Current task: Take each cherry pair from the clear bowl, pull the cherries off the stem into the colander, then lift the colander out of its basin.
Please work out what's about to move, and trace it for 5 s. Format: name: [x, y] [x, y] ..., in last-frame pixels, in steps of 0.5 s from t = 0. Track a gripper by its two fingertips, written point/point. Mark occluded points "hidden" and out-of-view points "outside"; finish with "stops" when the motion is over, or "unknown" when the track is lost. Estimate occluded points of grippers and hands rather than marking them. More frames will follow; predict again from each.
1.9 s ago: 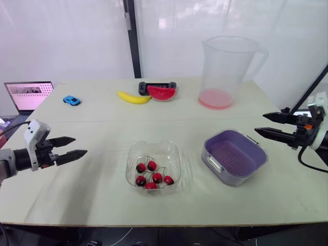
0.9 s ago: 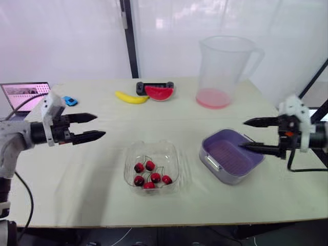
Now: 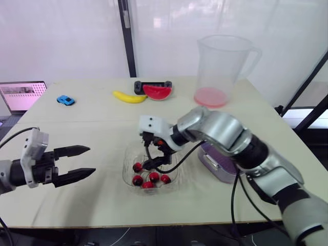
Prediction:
red cherry: [148, 166] [148, 165] [148, 165] [148, 151] [139, 122] [139, 114] [139, 111] [139, 113] [141, 119] [152, 128] [152, 129]
red cherry: [137, 168] [137, 168] [137, 167] [136, 157] [126, 126] [127, 119] [127, 116] [126, 119] [128, 125] [137, 134] [137, 133]
green cherry stem: [145, 159] [145, 158] [145, 158] [141, 145] [132, 112] [132, 105] [132, 102] [133, 104] [136, 108] [146, 117] [146, 117]
left gripper: [91, 149]/[96, 169] [90, 149]/[96, 170] [91, 149]/[99, 168] [92, 129]/[100, 146] [104, 95]/[111, 104] [124, 89]/[132, 97] [137, 87]/[144, 94] [138, 93]/[141, 96] [141, 100]/[143, 102] [153, 109]/[154, 110] [153, 108]/[155, 110]
right gripper: [143, 147]/[142, 167] [145, 158]/[142, 171] [149, 160]/[147, 169] [149, 148]/[146, 155] [139, 117]/[139, 127] [140, 110]/[139, 120] [144, 105]/[141, 117] [155, 105]/[147, 122] [159, 103]/[151, 115] [152, 122]/[138, 136] [151, 125]/[141, 133]

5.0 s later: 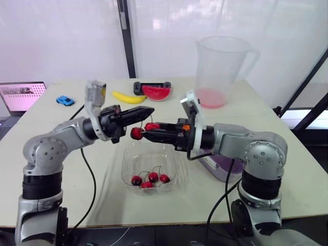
red cherry: [152, 129] [168, 142] [201, 146] [219, 147] [211, 148] [211, 148] [212, 148] [213, 148] [215, 149] [217, 149] [219, 148]
red cherry: [137, 133] [137, 132] [135, 137] [135, 138] [140, 131] [143, 130] [145, 130] [145, 130] [146, 137] [154, 152] [205, 156]
green cherry stem: [146, 117] [146, 117] [143, 124] [144, 125] [149, 117] [152, 116] [154, 116] [154, 116] [153, 117] [151, 119] [141, 126]
left gripper: [153, 108]/[155, 110] [152, 106]/[154, 108] [151, 115]/[152, 116] [151, 116]/[152, 118] [156, 107]/[157, 108] [159, 106]/[161, 107] [162, 105]/[163, 107] [162, 105]/[163, 107] [161, 105]/[163, 107] [160, 106]/[162, 108] [150, 113]/[152, 115]
right gripper: [151, 125]/[141, 133] [166, 138]/[158, 149] [200, 141]/[194, 152] [220, 133]/[216, 146] [190, 120]/[187, 135] [160, 122]/[154, 133] [143, 125]/[135, 133] [142, 126]/[137, 134] [142, 132]/[140, 140] [152, 147]/[150, 155] [205, 145]/[202, 155]

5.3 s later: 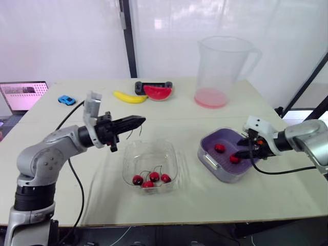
red cherry: [166, 178] [166, 178] [167, 178] [169, 178] [169, 178] [165, 178] [164, 178] [165, 178] [165, 178] [163, 173] [160, 159]
red cherry: [154, 177] [155, 177] [156, 177] [157, 176] [157, 176] [154, 177] [152, 177] [153, 177] [153, 177] [150, 175] [147, 165]
green cherry stem: [135, 130] [126, 134] [95, 157] [69, 181] [68, 183] [63, 187] stops
green cherry stem: [159, 169] [160, 169] [161, 169] [162, 169] [162, 169] [159, 169] [157, 169] [158, 169] [158, 169] [155, 166] [150, 155]
left gripper: [144, 117]/[146, 119] [134, 122]/[136, 123] [101, 144]/[103, 145] [69, 166]/[76, 167] [60, 151]/[77, 153] [81, 127]/[93, 143] [97, 133]/[106, 154] [101, 137]/[110, 157] [104, 138]/[113, 157] [104, 137]/[114, 157] [112, 131]/[121, 147]
right gripper: [237, 143]/[234, 155] [211, 119]/[209, 139] [174, 109]/[178, 132] [169, 117]/[172, 140] [174, 121]/[176, 145] [178, 126]/[177, 148] [161, 142]/[159, 165] [157, 161]/[155, 180] [163, 171]/[159, 183] [163, 168]/[161, 177] [160, 154]/[158, 163]

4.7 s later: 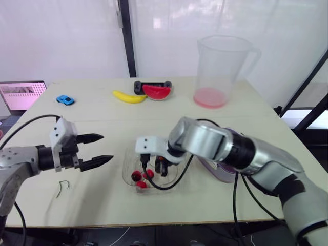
red cherry: [162, 169] [158, 152] [154, 135] [150, 119] [150, 119] [157, 127] [166, 132] [174, 133] [184, 136] [208, 133] [221, 145]
red cherry: [149, 174] [146, 158] [143, 142] [140, 126] [140, 126] [145, 134] [152, 138] stops
green cherry stem: [153, 164] [148, 149] [142, 134] [137, 118] [137, 119] [142, 125] [149, 129] [152, 128] stops
left gripper: [104, 137]/[114, 156] [117, 126]/[125, 141] [129, 116]/[137, 127] [142, 106]/[148, 112] [142, 109]/[146, 112] [149, 117]/[151, 118] [157, 120]/[158, 122] stops
right gripper: [162, 164]/[161, 173] [158, 148]/[156, 156] [153, 132]/[152, 139] [149, 115]/[147, 121] [151, 108]/[151, 129] [161, 107]/[157, 132] [163, 117]/[158, 141] [166, 126]/[163, 145] [176, 131]/[174, 142] [201, 128]/[199, 136] [217, 135]/[213, 148]

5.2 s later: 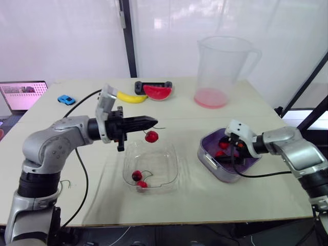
red cherry: [223, 145] [223, 144] [222, 145] [220, 146] [219, 146] [219, 147] [218, 148] [215, 150] [212, 152] [215, 152] [215, 151]
red cherry: [233, 158] [234, 159] [234, 159] [234, 159] [234, 159] [234, 159] [235, 159] [236, 159] [240, 160] [245, 160] [245, 160]
red cherry: [220, 155] [221, 159] [221, 161] [222, 163] [223, 165] [224, 166] [224, 167] [224, 167] [226, 167] [230, 167] [229, 165]
red cherry: [151, 136] [153, 134] [155, 134] [157, 134] [159, 135] [173, 137] [210, 144] [224, 148] [219, 148] [223, 148] [224, 148]
green cherry stem: [152, 128] [153, 126] [155, 126] [157, 126] [159, 126] [160, 126] [158, 125] [139, 132] [107, 150] [74, 178] [75, 169]
left gripper: [156, 120]/[158, 122] [158, 118]/[159, 119] [160, 118]/[162, 119] [163, 118]/[164, 119] [163, 118]/[165, 119] [163, 117]/[165, 119] [161, 116]/[162, 118] [141, 124]/[143, 125] [110, 142]/[112, 143] [75, 170]/[79, 172] [69, 157]/[84, 164]
right gripper: [219, 141]/[213, 158] [194, 117]/[190, 138] [175, 121]/[170, 140] [156, 125]/[150, 143] [153, 130]/[149, 141] [167, 134]/[164, 141] [206, 141]/[202, 149] [210, 135]/[211, 151] [187, 123]/[194, 148] [177, 126]/[184, 152] [176, 125]/[180, 150]

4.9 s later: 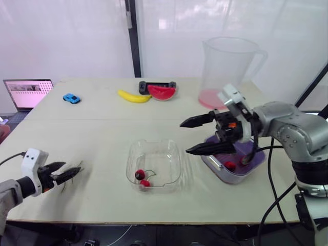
red cherry: [245, 160] [243, 159] hidden [240, 157] [239, 157] [239, 157] [238, 157] [237, 157] [237, 157] hidden hidden
red cherry: [230, 166] [228, 163] [226, 161] [227, 159] [226, 157] [226, 157] hidden hidden hidden hidden hidden
red cherry: [140, 175] [138, 175] [136, 176] [136, 176] [138, 174] [140, 172] [143, 168] [144, 168] [145, 169] [147, 168] [150, 168]
red cherry: [145, 184] [143, 185] [141, 186] [142, 186] [143, 185] [143, 182] [150, 175] [151, 176] [152, 176] [155, 175] [160, 174]
green cherry stem: [151, 174] [149, 174] [147, 175] [147, 175] [148, 175] [150, 172] [153, 165] [154, 165] [155, 165] [158, 165] [160, 163]
left gripper: [66, 163]/[81, 168] [84, 134]/[94, 150] [94, 137]/[104, 156] [96, 144]/[105, 162] [95, 141]/[104, 159] [97, 142]/[106, 159] [99, 144]/[108, 162] [101, 144]/[110, 162] [103, 145]/[112, 162] stops
right gripper: [179, 126]/[186, 151] [163, 123]/[159, 147] [144, 148]/[138, 170] [137, 165]/[133, 181] [138, 169]/[135, 179] [141, 168]/[138, 175] [144, 164]/[143, 173] [148, 167]/[145, 176] [151, 169]/[148, 179] [155, 169]/[152, 179] [160, 169]/[156, 176]

